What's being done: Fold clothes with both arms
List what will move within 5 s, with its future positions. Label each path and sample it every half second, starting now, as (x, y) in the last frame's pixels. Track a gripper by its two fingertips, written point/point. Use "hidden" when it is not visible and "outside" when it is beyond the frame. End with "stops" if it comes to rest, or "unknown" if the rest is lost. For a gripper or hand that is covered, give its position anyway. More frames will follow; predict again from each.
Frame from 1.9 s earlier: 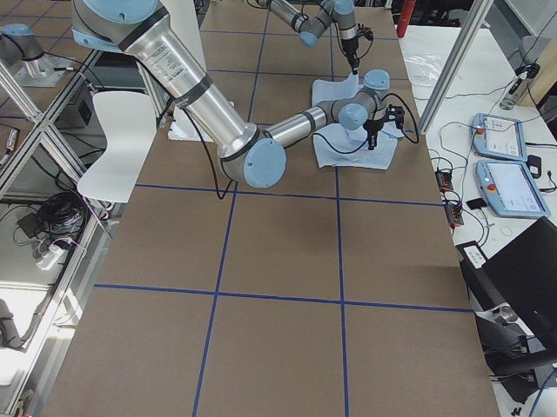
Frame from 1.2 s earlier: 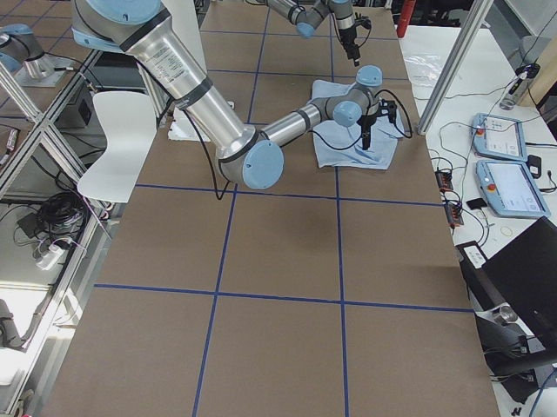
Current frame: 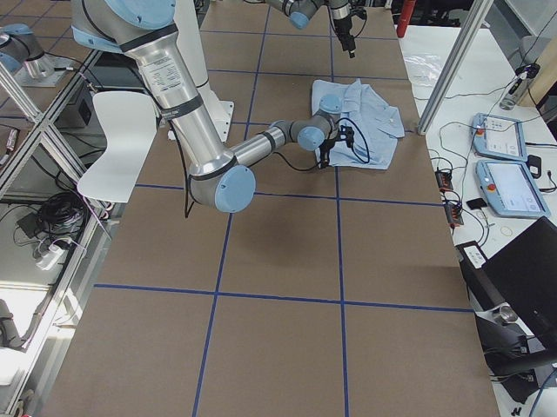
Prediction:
light blue shirt: (357, 125) (357, 124) (347, 135) (316, 148) (294, 156) (284, 158) (278, 159) stops
robot's left gripper: (346, 51)/(352, 58) (346, 51)/(352, 58) (346, 50)/(352, 57) (344, 49)/(351, 55) (341, 48)/(348, 54) (325, 62)/(331, 68) (294, 90)/(300, 98) (294, 102)/(299, 110) (294, 103)/(298, 111) (290, 105)/(293, 112) (289, 107)/(289, 108)
robot's right gripper: (322, 158)/(323, 167) (320, 158)/(320, 158) (303, 160)/(303, 160) (263, 160)/(263, 160) (214, 151)/(214, 152) (223, 135)/(226, 147) (254, 119)/(259, 138) (260, 119)/(265, 138) (262, 120)/(266, 140) stops

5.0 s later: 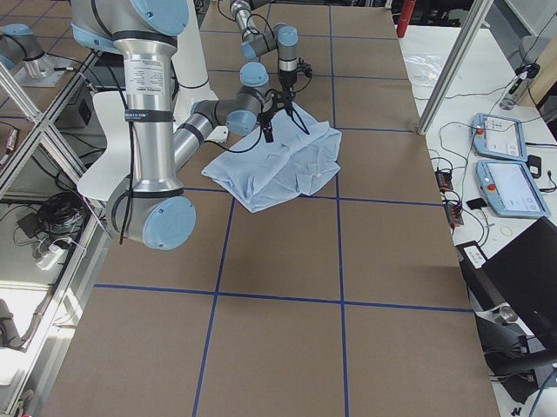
light blue shirt: (278, 159) (294, 151) (310, 143) (322, 137) stops
robot's left gripper: (289, 107)/(289, 107) (312, 96)/(312, 96) (348, 96)/(348, 96) (371, 98)/(371, 98) (370, 98)/(374, 101) (360, 86)/(367, 93) (341, 67)/(345, 74) (336, 66)/(340, 73) stops
robot's right gripper: (267, 122)/(271, 141) (274, 125)/(277, 145) (280, 129)/(283, 148) (284, 128)/(287, 147) (285, 129)/(288, 148) (289, 128)/(292, 146) (283, 122)/(288, 136) (277, 128)/(283, 139) (274, 133)/(281, 144) (278, 140)/(286, 151) (281, 167)/(290, 178)

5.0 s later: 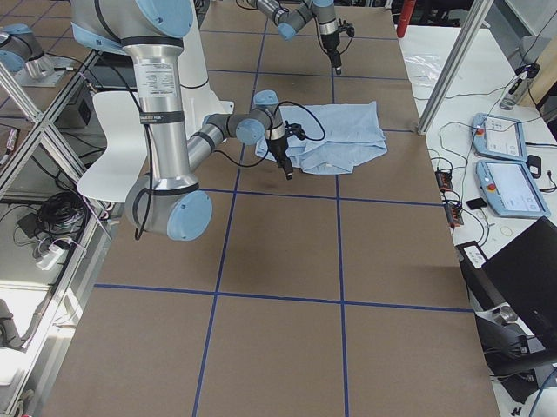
robot's left gripper: (334, 68)/(339, 75) (334, 68)/(339, 75) (334, 68)/(338, 75) (334, 68)/(338, 75) (333, 70)/(337, 76) (331, 71)/(335, 78) (330, 72)/(334, 79) (330, 72)/(334, 79) (327, 74)/(331, 81) (294, 91)/(300, 96) (267, 108)/(275, 115)
robot's right gripper: (281, 167)/(290, 178) (296, 146)/(306, 157) (308, 128)/(318, 138) (305, 135)/(315, 145) (303, 141)/(313, 151) (312, 155)/(323, 165) (319, 174)/(331, 185) (327, 156)/(339, 168) (336, 139)/(347, 151) (318, 134)/(326, 150) (309, 130)/(313, 148)

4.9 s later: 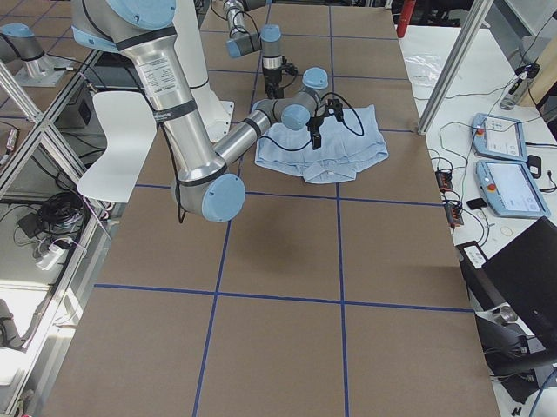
robot's left gripper: (271, 105)/(278, 111) (260, 112)/(268, 120) (257, 115)/(264, 122) (261, 115)/(268, 121) (263, 116)/(269, 121) (264, 119)/(266, 120) (267, 118)/(267, 118) stops
robot's right gripper: (310, 131)/(315, 149) (307, 128)/(310, 146) (306, 128)/(310, 145) (306, 128)/(309, 145) (306, 128)/(309, 146) (306, 129)/(309, 146) (302, 126)/(304, 144) (295, 129)/(290, 145) (288, 141)/(280, 155) (280, 147)/(272, 160) (276, 150)/(268, 163)

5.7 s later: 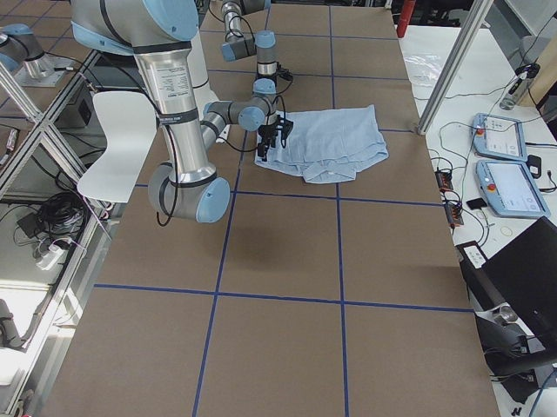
light blue shirt: (322, 144) (322, 144) (322, 144) (322, 144) (322, 144) (322, 144) (316, 141) (306, 137) (288, 133) (279, 130) (289, 130)
robot's left gripper: (270, 116)/(270, 116) (270, 116)/(270, 116) (270, 116)/(270, 116) (270, 116)/(270, 116) (270, 116)/(270, 116) (270, 116)/(270, 116) (268, 112)/(268, 112) (254, 95)/(254, 95) (231, 84)/(231, 84) (251, 78)/(251, 78) (283, 79)/(283, 79)
robot's right gripper: (273, 148)/(265, 161) (266, 147)/(259, 160) (266, 148)/(259, 161) (267, 149)/(259, 161) (265, 154)/(261, 160) (265, 155)/(265, 155) (267, 146)/(267, 146) (258, 130)/(258, 130) (238, 111)/(238, 112) (260, 109)/(260, 109) (287, 106)/(287, 106)

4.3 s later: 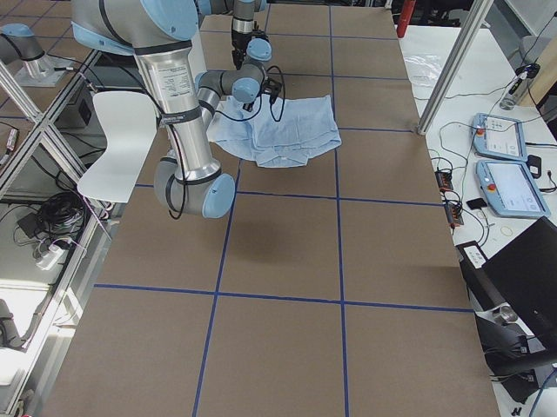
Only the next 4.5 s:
light blue shirt: (276, 130) (286, 130) (295, 130) (299, 129) (301, 129) stops
robot's left gripper: (240, 79)/(240, 79) (273, 78)/(273, 78) (296, 81)/(296, 81) (310, 84)/(310, 84) (318, 90)/(318, 90) (325, 92)/(325, 92) (329, 93)/(330, 93) (332, 82)/(341, 88) (333, 75)/(344, 82) (330, 61)/(339, 68)
robot's right gripper: (249, 110)/(249, 111) (280, 105)/(279, 106) (301, 110)/(301, 111) (318, 117)/(318, 117) (325, 121)/(325, 121) (326, 124)/(326, 124) (326, 125)/(326, 125) (330, 120)/(329, 125) (331, 108)/(329, 123) (298, 103)/(299, 118)

